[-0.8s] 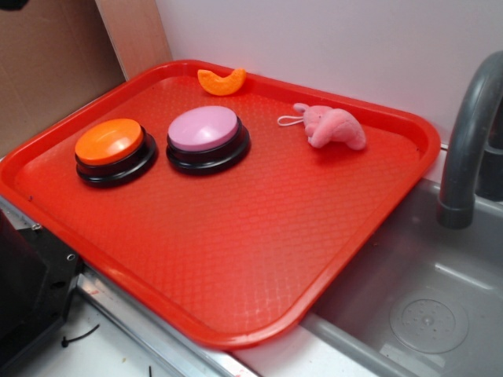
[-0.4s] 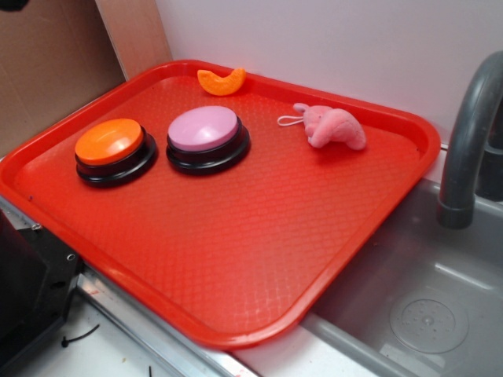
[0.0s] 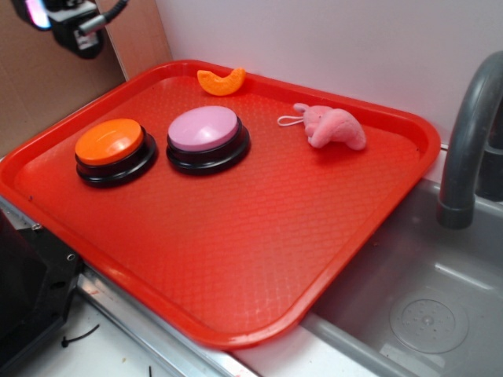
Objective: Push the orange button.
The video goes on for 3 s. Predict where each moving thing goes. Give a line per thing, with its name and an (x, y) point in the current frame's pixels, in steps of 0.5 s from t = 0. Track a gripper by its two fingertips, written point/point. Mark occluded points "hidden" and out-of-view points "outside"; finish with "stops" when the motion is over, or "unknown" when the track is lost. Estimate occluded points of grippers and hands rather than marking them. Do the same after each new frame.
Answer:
robot's right gripper: (53, 29)/(90, 50) (81, 84)/(110, 107) (96, 114)/(121, 137) (107, 117)/(132, 139) (93, 103)/(121, 123) (82, 84)/(111, 104) (76, 72)/(106, 91)

